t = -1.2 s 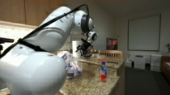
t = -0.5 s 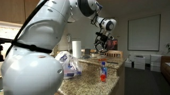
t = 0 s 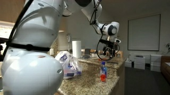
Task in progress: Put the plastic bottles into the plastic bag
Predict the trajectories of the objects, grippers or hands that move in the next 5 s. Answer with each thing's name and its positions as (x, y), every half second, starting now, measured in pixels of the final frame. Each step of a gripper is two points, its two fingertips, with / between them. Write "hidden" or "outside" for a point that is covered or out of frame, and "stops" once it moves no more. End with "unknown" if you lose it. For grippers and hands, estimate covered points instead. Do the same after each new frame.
Fiji water bottle with blue cap: (103, 72) (103, 72) (103, 72) (103, 72) (103, 72) (104, 72) (100, 67) (91, 58) (79, 56) (72, 54) (70, 57)
gripper: (110, 59)/(104, 55) (114, 59)/(108, 58) (106, 60)/(101, 59) (105, 63)/(100, 62) (105, 64)/(102, 63) (105, 64)/(104, 63) (103, 60)/(101, 59) (96, 52)/(94, 50) (85, 52)/(84, 50) (79, 50)/(78, 48) (76, 55)/(75, 53)

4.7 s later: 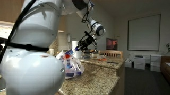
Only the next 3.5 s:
Fiji water bottle with blue cap: (70, 53) (69, 59) (70, 64) (70, 69) stops
gripper: (77, 51)/(76, 49) (76, 56)/(75, 54) (74, 58)/(72, 57) (77, 60)/(74, 57) (84, 55)/(80, 51) (94, 55)/(89, 52) (102, 53)/(94, 52) (102, 52)/(94, 52)

